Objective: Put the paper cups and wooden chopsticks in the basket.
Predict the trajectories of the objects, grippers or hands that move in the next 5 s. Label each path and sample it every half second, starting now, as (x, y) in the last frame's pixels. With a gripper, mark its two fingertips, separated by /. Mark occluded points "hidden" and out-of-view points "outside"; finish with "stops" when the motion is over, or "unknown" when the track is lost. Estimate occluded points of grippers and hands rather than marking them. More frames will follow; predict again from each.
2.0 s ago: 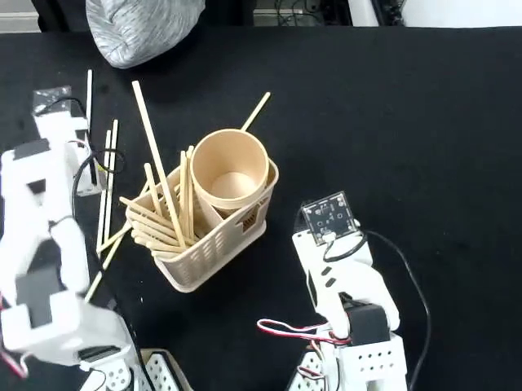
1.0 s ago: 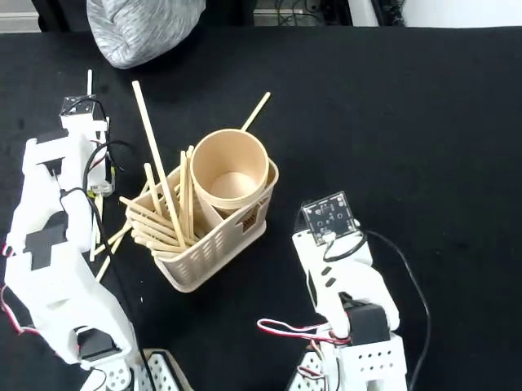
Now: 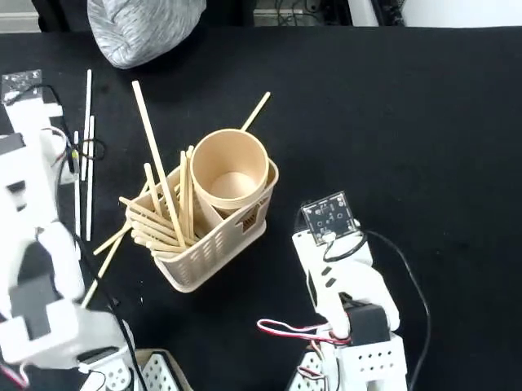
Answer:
wooden chopstick: (87, 125) (87, 122) (82, 122) (76, 125) (76, 125) (76, 125) (76, 125) (75, 125) (70, 126) (62, 128) (62, 129)
wooden chopstick: (77, 195) (77, 195) (77, 194) (77, 192) (77, 192) (79, 167) (78, 160) (78, 160) (74, 160) (69, 160) (69, 160)
left gripper: (59, 168)/(75, 165) (66, 167)/(82, 162) (66, 164)/(82, 159) (62, 159)/(78, 155) (55, 134)/(74, 129) (58, 130)/(78, 126) (67, 130)/(88, 125) (71, 133)/(91, 129) (68, 138)/(81, 135) (62, 145)/(71, 143) (64, 145)/(71, 143)

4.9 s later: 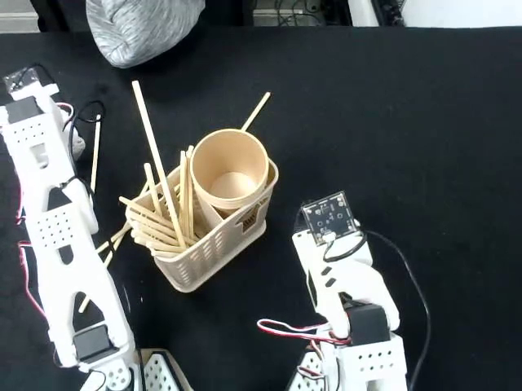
wooden chopstick: (62, 129) (62, 129) (61, 130) (58, 128) (43, 105) (39, 76) (63, 106) (125, 131) (158, 175) (170, 194) (170, 194)
wooden chopstick: (69, 160) (68, 160) (68, 160) (64, 159) (55, 148) (60, 129) (84, 125) (147, 154) (175, 172) (187, 180) (187, 180)
wooden chopstick: (159, 165) (159, 165) (159, 165) (159, 165) (159, 165) (159, 165) (159, 165) (159, 172) (160, 209) (160, 224) (160, 226)
left gripper: (64, 145)/(71, 143) (63, 145)/(71, 144) (63, 147)/(69, 145) (59, 145)/(66, 143) (49, 137)/(57, 135) (55, 131)/(65, 128) (85, 142)/(99, 139) (142, 166)/(159, 167) (157, 177)/(184, 181) (127, 179)/(160, 181) (55, 172)/(87, 162)

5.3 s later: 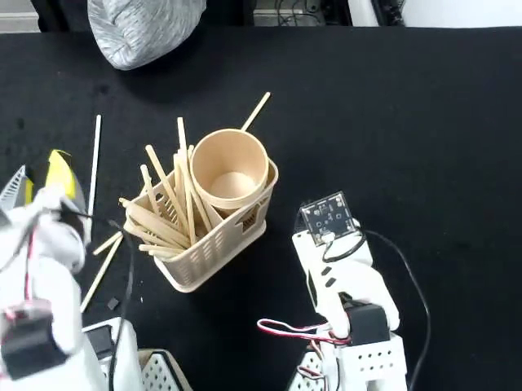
wooden chopstick: (94, 178) (94, 178) (94, 178) (94, 178) (74, 163) (54, 148) (34, 133) (128, 148) (165, 204) stops
left gripper: (24, 165)/(55, 150) (41, 175)/(72, 168) (72, 174)/(95, 168) (83, 169)/(103, 164) (66, 157)/(83, 153) (49, 146)/(64, 143) (32, 135)/(44, 132) (136, 160)/(153, 160) (116, 184)/(168, 191) (45, 159)/(83, 157) (70, 188)/(102, 191)

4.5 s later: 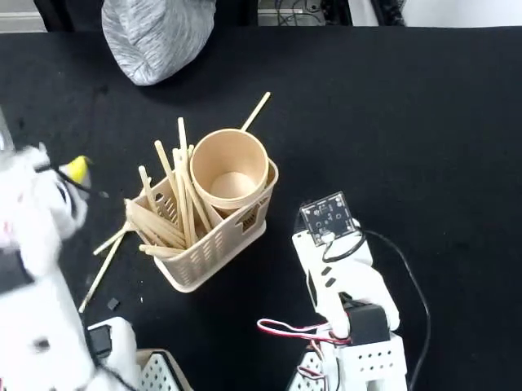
wooden chopstick: (116, 245) (116, 245) (116, 245) (116, 244) (111, 236) (84, 197) (58, 158) (42, 134) (85, 128) (122, 130) (138, 156)
wooden chopstick: (145, 215) (145, 215) (145, 215) (141, 208) (129, 193) (98, 171) (68, 148) (51, 136) (101, 143) (145, 171) (160, 196)
left gripper: (45, 159)/(83, 157) (70, 188)/(102, 191) (94, 217)/(121, 224) (110, 228)/(127, 235) (112, 222)/(120, 225) (86, 191)/(98, 190) (60, 159)/(76, 155) (45, 141)/(67, 133) (98, 149)/(119, 144) (133, 154)/(159, 154) (129, 171)/(159, 171)

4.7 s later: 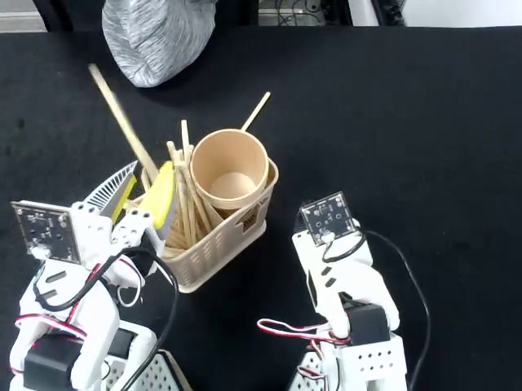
wooden chopstick: (183, 193) (183, 194) (183, 195) (184, 196) (191, 193) (194, 192) (186, 194) (158, 185) (108, 168) (95, 168) (92, 168)
wooden chopstick: (189, 182) (189, 182) (189, 183) (189, 183) (197, 179) (200, 178) (191, 180) (162, 174) (110, 161) (96, 160) (93, 159)
wooden chopstick: (163, 205) (162, 206) (161, 206) (161, 207) (169, 202) (175, 200) (168, 200) (140, 193) (94, 179) (80, 179) (78, 178)
wooden chopstick: (133, 140) (142, 167) (150, 193) (159, 220) (167, 216) (171, 214) (164, 215) (137, 209) (93, 195) (81, 195) (80, 194)
wooden chopstick: (157, 191) (162, 199) (168, 206) (174, 213) (181, 211) (184, 210) (177, 210) (151, 202) (106, 187) (95, 186) (93, 185)
wooden chopstick: (160, 226) (160, 226) (160, 226) (160, 226) (167, 222) (171, 220) (164, 221) (137, 214) (93, 199) (81, 199) (80, 198)
beige plastic basket: (203, 223) (203, 223) (203, 223) (203, 223) (211, 219) (214, 218) (206, 218) (178, 209) (132, 187) (120, 187) (119, 184)
stack of paper cups: (229, 171) (229, 171) (229, 171) (229, 171) (237, 168) (241, 166) (233, 169) (203, 161) (146, 137) (131, 136) (128, 133)
left gripper: (138, 160)/(170, 161) (123, 178)/(152, 178) (108, 196)/(133, 194) (94, 213)/(115, 210) (115, 209)/(136, 206) (139, 205)/(157, 213) (144, 204)/(155, 211) (115, 192)/(123, 197) (68, 173)/(75, 178) (53, 174)/(61, 179) (52, 180)/(59, 185)
right gripper: (302, 207)/(310, 204) (302, 207)/(310, 204) (302, 207)/(310, 204) (302, 207)/(310, 204) (302, 207)/(310, 204) (302, 207)/(310, 204) (302, 207)/(310, 204) (302, 206)/(310, 203) (303, 201)/(311, 198) (298, 176)/(308, 175) (263, 145)/(277, 147)

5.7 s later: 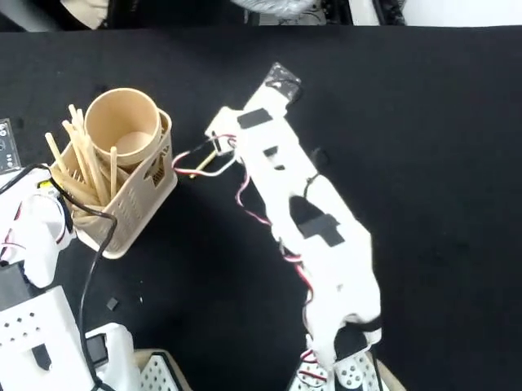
wooden chopstick: (89, 165) (89, 165) (89, 165) (89, 165) (89, 165) (89, 165) (89, 165) (87, 165) (83, 165) (80, 166) (78, 167)
wooden chopstick: (75, 177) (75, 177) (75, 177) (75, 177) (75, 177) (75, 177) (75, 177) (73, 176) (70, 176) (67, 176) (64, 177)
wooden chopstick: (78, 191) (78, 191) (78, 191) (78, 191) (78, 191) (78, 191) (78, 191) (76, 190) (71, 187) (67, 185) (64, 186)
wooden chopstick: (91, 183) (91, 183) (91, 183) (91, 183) (91, 183) (91, 183) (91, 183) (89, 183) (85, 182) (82, 181) (80, 182)
wooden chopstick: (78, 195) (78, 195) (78, 195) (78, 195) (78, 195) (78, 195) (78, 195) (76, 193) (72, 191) (69, 190) (67, 191)
wooden chopstick: (234, 134) (234, 134) (232, 137) (231, 139) (233, 145) (241, 157) (250, 169) (254, 177) (257, 182) (259, 192) (259, 209)
stack of paper cups: (123, 130) (123, 130) (123, 130) (123, 130) (123, 130) (123, 130) (123, 130) (120, 129) (116, 127) (112, 126) (109, 126)
right gripper: (230, 135)/(248, 147) (224, 130)/(245, 143) (225, 131)/(244, 144) (225, 132)/(244, 145) (227, 137)/(245, 150) (232, 149)/(249, 161) (237, 162)/(253, 173) (240, 172)/(252, 182) (241, 181)/(249, 191) (243, 191)/(247, 200) (246, 203)/(248, 212)

